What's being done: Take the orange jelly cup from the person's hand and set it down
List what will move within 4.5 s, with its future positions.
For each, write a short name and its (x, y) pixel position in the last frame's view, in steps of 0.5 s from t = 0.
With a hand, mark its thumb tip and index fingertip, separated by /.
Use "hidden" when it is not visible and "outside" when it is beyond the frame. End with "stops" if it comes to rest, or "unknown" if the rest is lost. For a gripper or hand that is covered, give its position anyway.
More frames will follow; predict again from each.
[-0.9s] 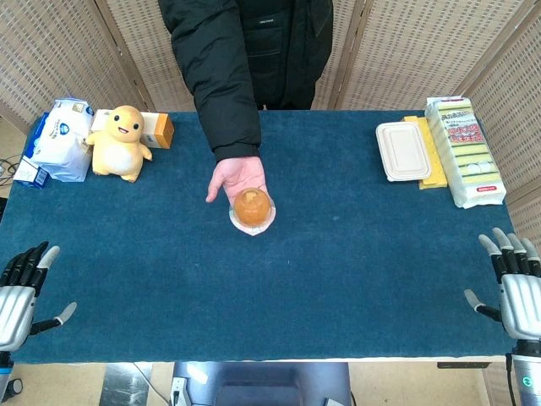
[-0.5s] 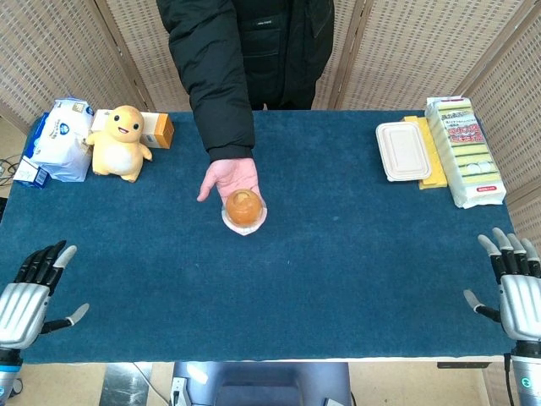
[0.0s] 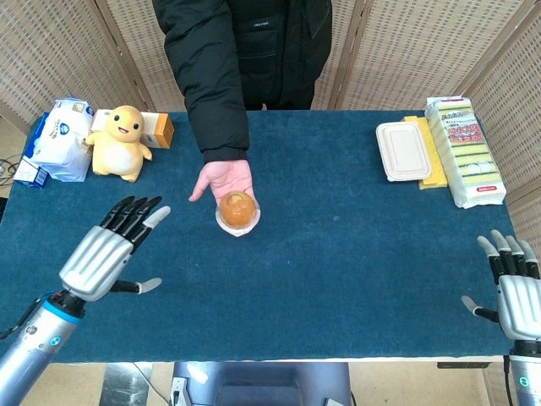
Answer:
orange jelly cup: (238, 211) (233, 211) (233, 210) (233, 211) (237, 215) (226, 232) (186, 246) (161, 255) (174, 255) (174, 255)
left robot hand: (160, 280)/(168, 208) (228, 263)/(248, 194) (235, 241)/(248, 189) (239, 229)/(246, 189) (244, 230)/(249, 193) (234, 247)/(237, 210) (194, 260)/(196, 224) (168, 265)/(167, 234) (160, 270)/(167, 210) (91, 292)/(74, 229)
right robot hand: (463, 297)/(479, 238) (464, 296)/(482, 237) (461, 296)/(476, 237) (460, 296)/(475, 237) (460, 296)/(475, 237) (459, 297)/(473, 237) stops
person's hand: (190, 200)/(230, 232) (183, 199)/(225, 231) (185, 197)/(225, 230) (187, 195)/(225, 230) (189, 194)/(228, 230) (189, 195)/(235, 227) (195, 196)/(237, 221) (208, 194)/(230, 217) (203, 191)/(223, 216) (194, 189)/(213, 215)

